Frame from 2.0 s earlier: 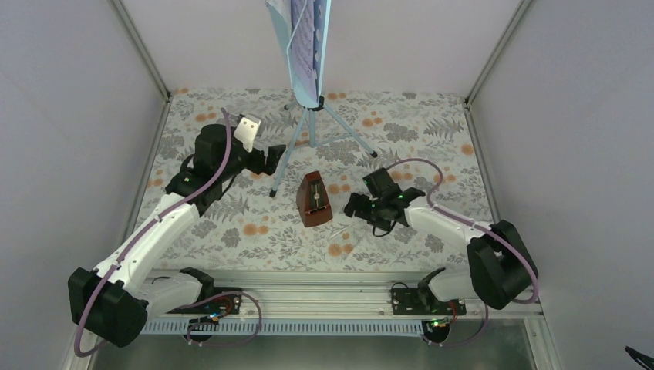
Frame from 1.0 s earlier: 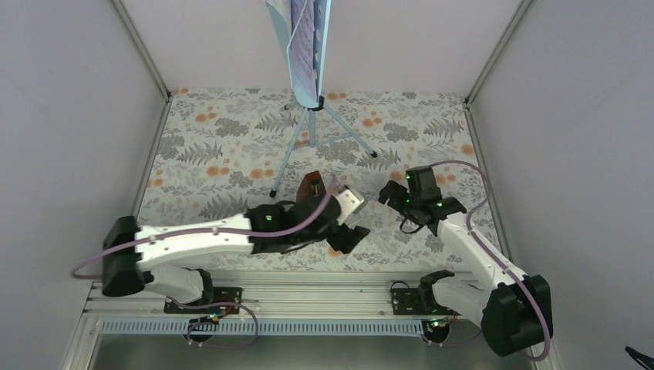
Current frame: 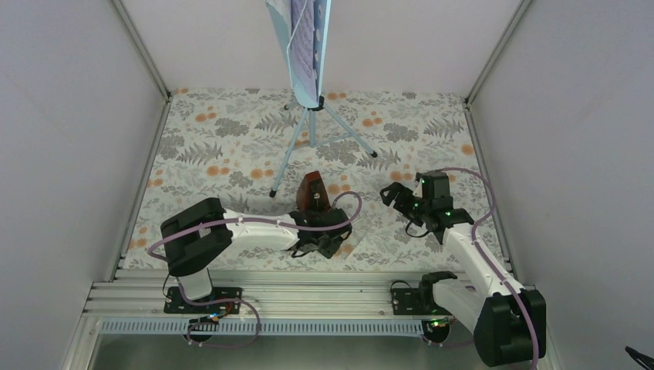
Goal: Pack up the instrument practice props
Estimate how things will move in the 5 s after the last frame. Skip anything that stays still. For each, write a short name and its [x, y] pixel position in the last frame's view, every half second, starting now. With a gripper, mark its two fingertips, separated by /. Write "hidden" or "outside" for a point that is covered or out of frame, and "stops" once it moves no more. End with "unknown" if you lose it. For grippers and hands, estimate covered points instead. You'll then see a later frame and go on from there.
clear plastic metronome cover: [345, 229] [345, 229] [354, 213] [364, 179] [359, 176] [357, 180] [356, 179] [353, 185] [340, 208] [324, 208] [321, 206]
robot's left gripper: [326, 235]/[336, 243] [333, 237]/[335, 239] [341, 229]/[341, 230] [343, 189]/[344, 189] [344, 189]/[344, 190] [344, 191]/[344, 191] [343, 189]/[344, 192] [304, 162]/[322, 174] [260, 126]/[286, 135] [235, 128]/[266, 138] [228, 125]/[261, 136]
robot's right gripper: [381, 192]/[404, 207] [380, 191]/[402, 206] [384, 176]/[406, 188] [383, 154]/[395, 151] [371, 163]/[368, 148] [361, 165]/[355, 150] [358, 163]/[354, 151] [354, 169]/[359, 159] [327, 200]/[339, 190] [313, 201]/[329, 192] [307, 201]/[322, 191]

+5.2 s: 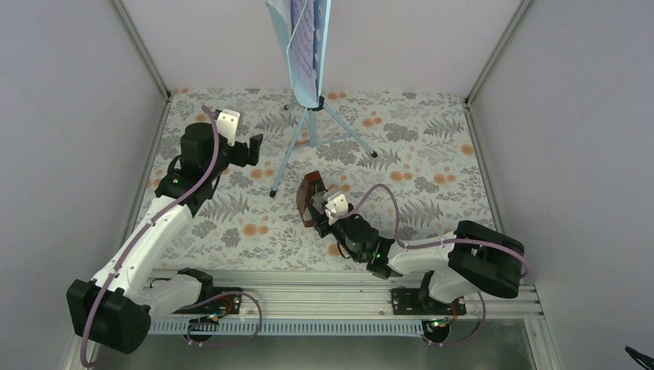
robot's left gripper: [228, 125]/[261, 135] [228, 125]/[261, 136] [228, 125]/[261, 136] [228, 125]/[261, 136] [228, 125]/[261, 136] [227, 125]/[261, 136] [236, 126]/[268, 141] [306, 165]/[322, 189] [311, 172]/[320, 186] stops
robot's right gripper: [307, 200]/[323, 191] [308, 198]/[324, 189] [309, 196]/[326, 188] [308, 195]/[324, 186] [305, 192]/[322, 183] [306, 199]/[336, 183] [356, 151]/[388, 145] [381, 159]/[406, 160] [378, 164]/[402, 164] stops

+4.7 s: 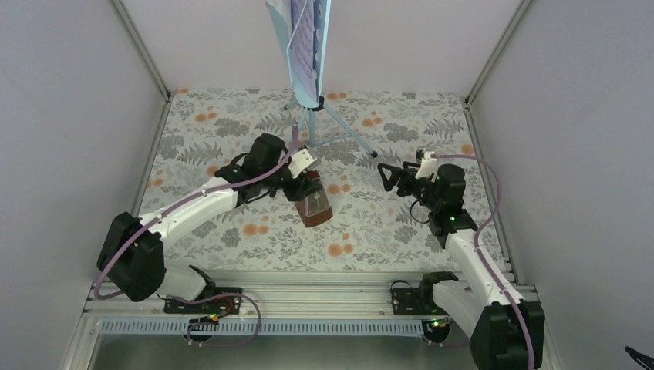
brown wooden metronome: [314, 200] [292, 194] [249, 177] [238, 170] [231, 165] [233, 166] [233, 162] [232, 162] [218, 156] [207, 143] [206, 142]
clear plastic metronome cover: [316, 199] [294, 192] [253, 174] [242, 166] [235, 161] [236, 162] [232, 157] [229, 156] [214, 150] [199, 140] [200, 138]
robot's left gripper: [313, 174]/[321, 187] [292, 172]/[301, 184] [223, 147]/[239, 153] [221, 137]/[235, 143] [220, 137]/[235, 143] [209, 124]/[238, 133] [245, 181]/[268, 182] [243, 190]/[266, 187] [223, 185]/[245, 179] [202, 170]/[222, 163] [190, 153]/[216, 144]

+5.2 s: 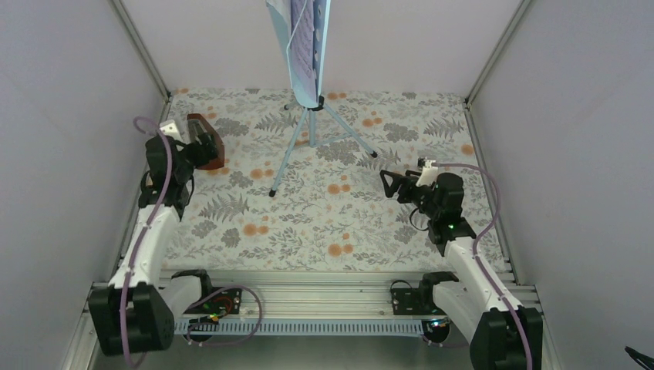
light blue music stand: [310, 82] [310, 82] [310, 81] [312, 81] [315, 85] [319, 87] [319, 87] [319, 87] [324, 88] [340, 94] [354, 101]
white sheet of music: [280, 16] [280, 16] [278, 16] [273, 17] [266, 23] [269, 26] [269, 26] [269, 26] [274, 28] [290, 38] [307, 48]
purple sheet of music: [305, 43] [305, 43] [306, 42] [313, 43] [331, 51] [344, 51] [344, 51] [344, 51] [355, 53] [389, 59] [421, 65]
robot's left gripper: [184, 144]/[212, 133] [266, 111]/[292, 115] [297, 119]/[311, 124] [308, 119]/[311, 120] [307, 142]/[311, 143] [299, 144]/[326, 144] [238, 117]/[269, 118] [230, 116]/[260, 126] [232, 118]/[261, 130] [269, 132]/[287, 150] [304, 156]/[314, 172]
robot's right gripper: [382, 172]/[406, 172] [398, 160]/[423, 164] [384, 167]/[408, 164] [381, 167]/[403, 162] [366, 175]/[387, 170] [347, 184]/[369, 176] [344, 157]/[363, 152] [311, 114]/[325, 105] [299, 93]/[302, 90] [318, 111]/[320, 107] [328, 133]/[328, 128]

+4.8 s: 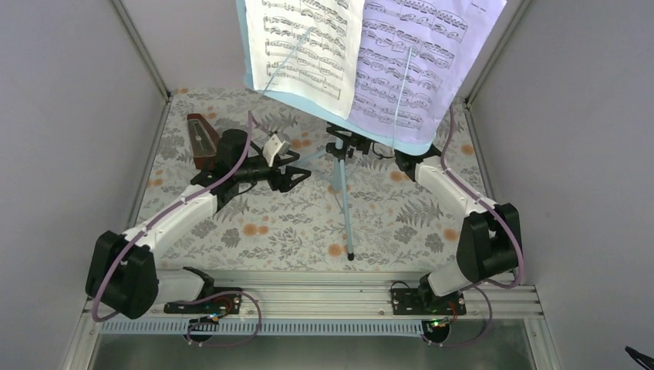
light blue music stand: [353, 100] [356, 102] [356, 101] [348, 99] [323, 90] [312, 86] stops
white sheet of music: [304, 47] [313, 50] [314, 49] [305, 50] [292, 47] [286, 45] stops
purple sheet of music: [418, 63] [428, 67] [432, 65] [423, 61] [393, 46] [380, 39] stops
robot's left gripper: [299, 156]/[310, 173] [321, 154]/[326, 166] [326, 157]/[328, 164] [318, 158]/[321, 164] [300, 147]/[305, 151] [280, 137]/[299, 146] [203, 130]/[229, 131] [211, 102]/[226, 116] [221, 86]/[229, 94] [243, 83]/[250, 88] [250, 81]/[255, 84]
robot's right gripper: [327, 129]/[328, 123] [331, 134]/[331, 129] [332, 134]/[332, 128] [340, 146]/[346, 120] [349, 156]/[369, 139] [357, 158]/[381, 145] [361, 139]/[382, 123] [332, 138]/[342, 119] [308, 104]/[315, 89] [293, 81]/[299, 72] [282, 66]/[286, 59]

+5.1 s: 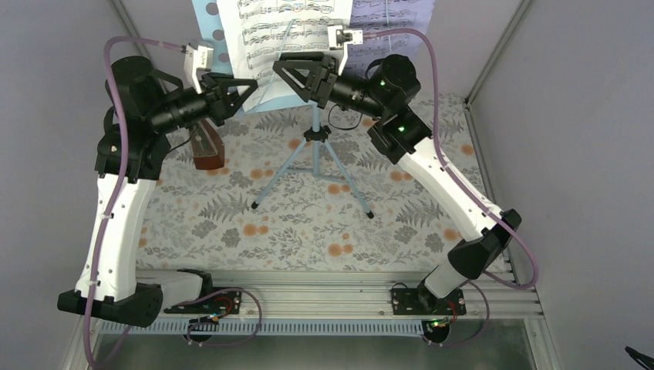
white sheet of music: [286, 45] [284, 45] [283, 44] [278, 44] [269, 49] [239, 83] [209, 117] [206, 152] [197, 183] [186, 198] [189, 197]
robot's left gripper: [253, 81]/[256, 83] [254, 82]/[254, 82] [250, 79]/[250, 79] [250, 80]/[250, 80] [244, 79]/[244, 79] [188, 77]/[189, 77] [196, 152]/[196, 152] [209, 197]/[209, 197] [204, 216]/[204, 216] [201, 222]/[201, 222] [205, 225]/[207, 216]
robot's right gripper: [276, 65]/[280, 59] [277, 48]/[278, 47] [277, 48]/[277, 47] [267, 48]/[270, 44] [266, 51]/[266, 50] [270, 52]/[271, 51] [275, 54]/[278, 48] [291, 76]/[306, 44] [331, 86]/[362, 63] [353, 96]/[391, 89] [356, 98]/[394, 92]

